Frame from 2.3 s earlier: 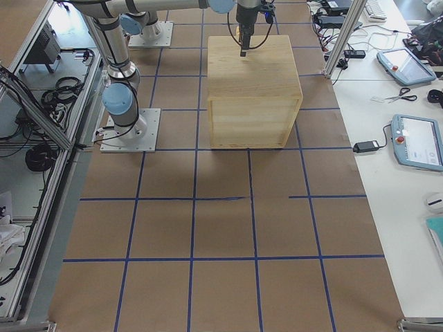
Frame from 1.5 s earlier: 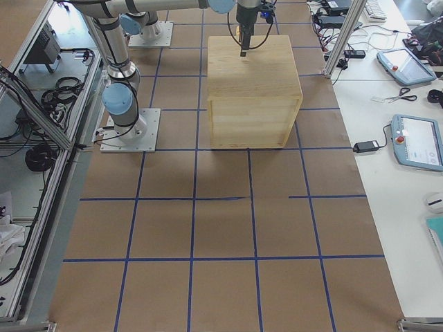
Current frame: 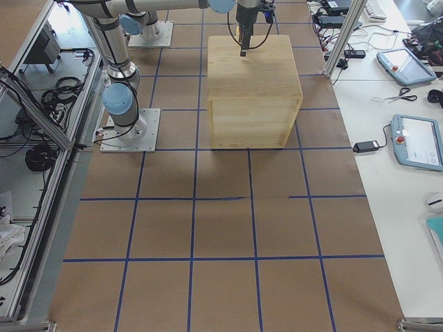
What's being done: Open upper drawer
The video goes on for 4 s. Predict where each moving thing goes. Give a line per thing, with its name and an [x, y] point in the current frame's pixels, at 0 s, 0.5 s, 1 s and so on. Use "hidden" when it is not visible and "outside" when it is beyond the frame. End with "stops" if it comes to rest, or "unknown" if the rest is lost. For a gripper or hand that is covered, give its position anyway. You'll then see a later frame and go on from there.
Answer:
wooden upper drawer: hidden hidden [248, 53] [248, 50] [248, 47] [248, 44] [247, 42] stops

